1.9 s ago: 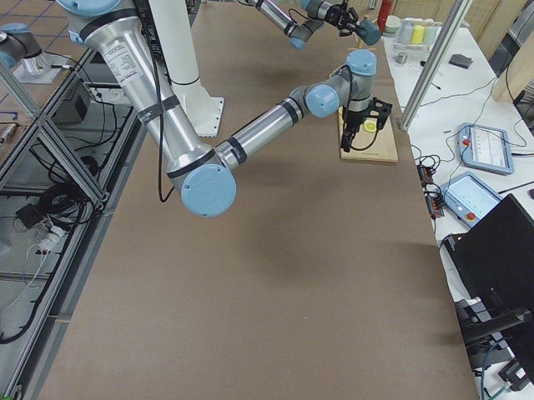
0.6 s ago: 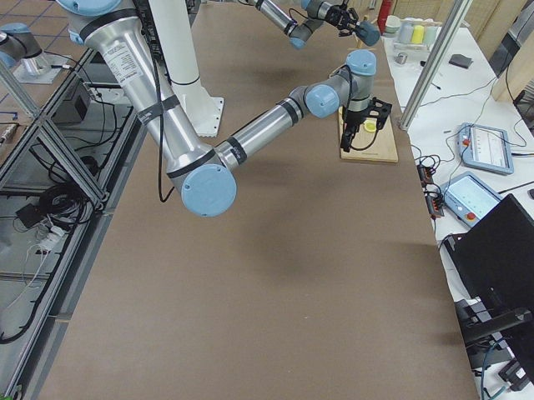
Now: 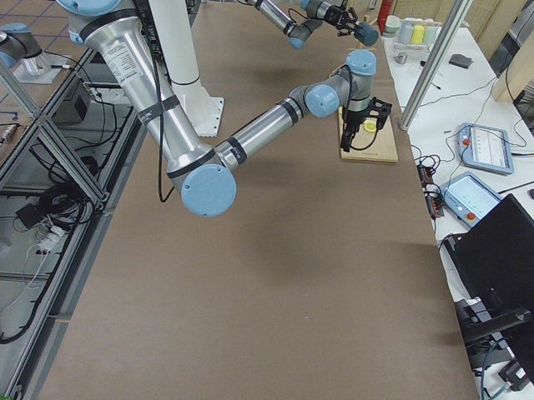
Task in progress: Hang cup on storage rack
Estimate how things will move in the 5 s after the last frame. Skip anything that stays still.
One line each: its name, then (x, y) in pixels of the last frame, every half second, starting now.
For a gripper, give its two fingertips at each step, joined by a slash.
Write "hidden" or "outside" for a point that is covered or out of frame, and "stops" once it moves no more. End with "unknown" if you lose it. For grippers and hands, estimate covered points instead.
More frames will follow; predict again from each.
robot's left gripper: (358, 30)/(360, 26) (359, 28)/(361, 24) (359, 26)/(361, 22) (359, 27)/(361, 22) (359, 27)/(361, 22) (358, 27)/(362, 19) (358, 26)/(363, 15) (353, 24)/(362, 5) (343, 14)/outside outside outside

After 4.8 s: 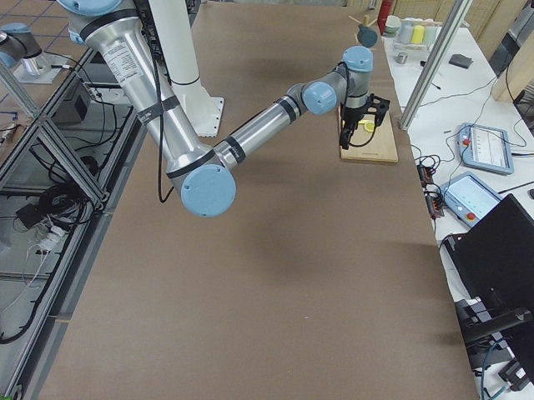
robot's right gripper: (354, 129)/(346, 148) (353, 134)/(346, 152) (357, 144)/(350, 162) (361, 160)/(358, 178) (356, 196)/(358, 216) (347, 226)/(348, 251) (326, 248)/(325, 276) (304, 262)/(301, 291) (299, 262)/(296, 292) (304, 251)/(300, 281) (310, 242)/(305, 271)

